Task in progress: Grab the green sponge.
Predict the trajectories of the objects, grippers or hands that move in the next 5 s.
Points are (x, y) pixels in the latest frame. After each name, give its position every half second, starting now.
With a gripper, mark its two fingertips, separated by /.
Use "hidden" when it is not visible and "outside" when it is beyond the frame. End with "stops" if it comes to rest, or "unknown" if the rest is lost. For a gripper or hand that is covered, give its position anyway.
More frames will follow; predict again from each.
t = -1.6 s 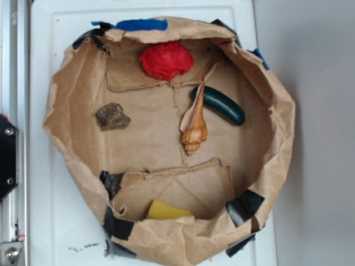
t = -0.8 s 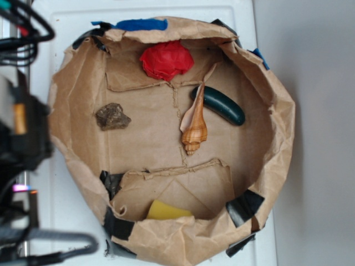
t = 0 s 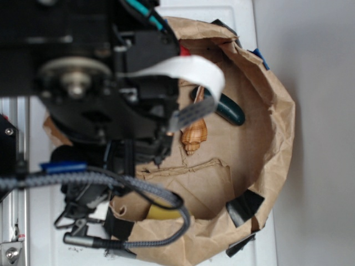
yellow-green sponge: (168, 219) (168, 219) (168, 219) (168, 219) (168, 219) (168, 219) (169, 221) (171, 224) (171, 228) (170, 229) (169, 232)
orange conch shell: (194, 123) (194, 123) (194, 123) (194, 123) (194, 123) (194, 123) (194, 123) (194, 123) hidden (205, 114) (205, 114)
black robot gripper: (114, 114)/(153, 127) (151, 105)/(188, 119) (168, 103)/(204, 117) (155, 112)/(191, 126) (152, 115)/(188, 129) (151, 128)/(187, 142) (154, 157)/(190, 171) (164, 159)/(199, 174) (163, 164)/(197, 180) (156, 168)/(190, 185) (152, 178)/(187, 193)

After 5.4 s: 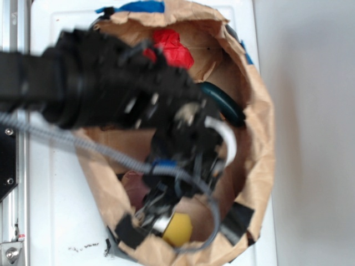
yellow-green sponge: (170, 227) (162, 226) (158, 229) (159, 233) (158, 236) (158, 238) (158, 238) (157, 236) (156, 236) (166, 222) (175, 201)
black robot gripper: (165, 161)/(200, 175) (157, 170)/(193, 184) (146, 180)/(182, 195) (141, 192)/(177, 206) (144, 201)/(180, 215) (147, 211)/(182, 224) (146, 213)/(182, 226) (146, 215)/(178, 226) (149, 218)/(170, 224) (160, 206)/(178, 211) (169, 185)/(187, 191)

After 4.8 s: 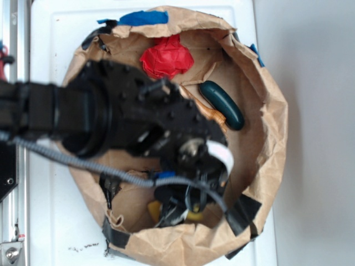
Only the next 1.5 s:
yellow-green sponge: (176, 209) (174, 188) (164, 172) (153, 141)
black robot gripper: (170, 194)/(187, 199) (168, 172)/(186, 178) (158, 156)/(176, 162) (147, 127)/(168, 132)

